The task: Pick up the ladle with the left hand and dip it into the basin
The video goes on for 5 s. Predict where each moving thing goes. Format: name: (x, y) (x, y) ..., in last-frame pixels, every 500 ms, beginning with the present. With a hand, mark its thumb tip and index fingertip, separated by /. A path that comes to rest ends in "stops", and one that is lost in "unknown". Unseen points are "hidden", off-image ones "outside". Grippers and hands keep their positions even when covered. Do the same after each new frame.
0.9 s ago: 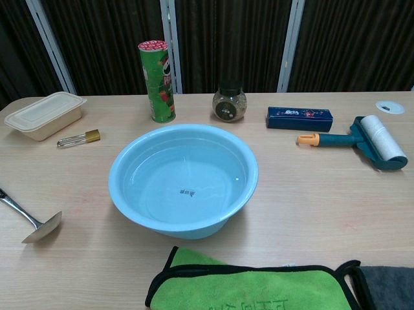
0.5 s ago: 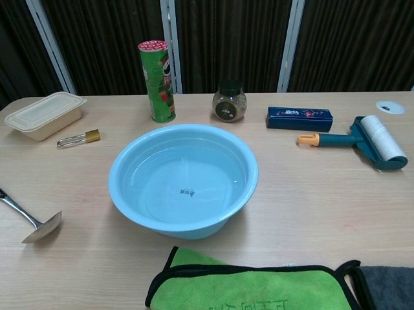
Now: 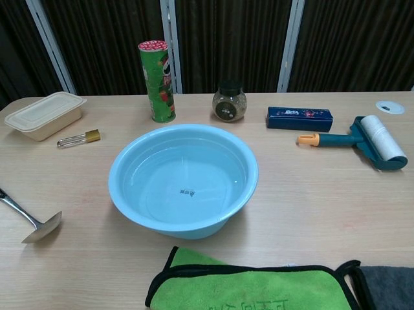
steel ladle with black handle: (25, 215) (25, 215) (25, 215) (25, 215) (25, 215) (25, 215) (24, 216) (22, 217) (26, 219) (28, 233) (27, 246)
left robot hand: outside outside (0, 199)/(0, 182) (1, 201)/(2, 187) (8, 204)/(14, 192) (10, 205)/(17, 195) (6, 207)/(11, 199) (4, 209)/(6, 202) (1, 213)/(2, 207) (0, 217)/(0, 210) (0, 214)/(0, 205)

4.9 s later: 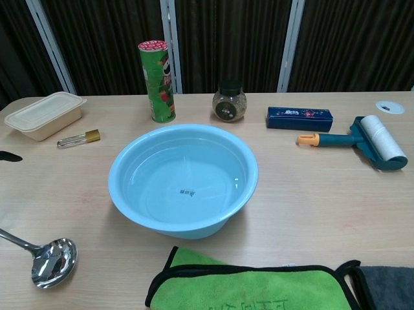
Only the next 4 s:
steel ladle with black handle: (26, 247) (34, 242) (69, 199) (83, 170) (106, 157) (138, 161) (156, 167) (148, 164) (134, 161)
left robot hand: (0, 216)/(0, 207) (0, 208)/(0, 197) (16, 178)/(19, 168) (38, 155)/(41, 146) (68, 145)/(69, 137) (104, 150)/(105, 142) (123, 155)/(124, 148) (114, 152)/(115, 144) (97, 148)/(98, 140)

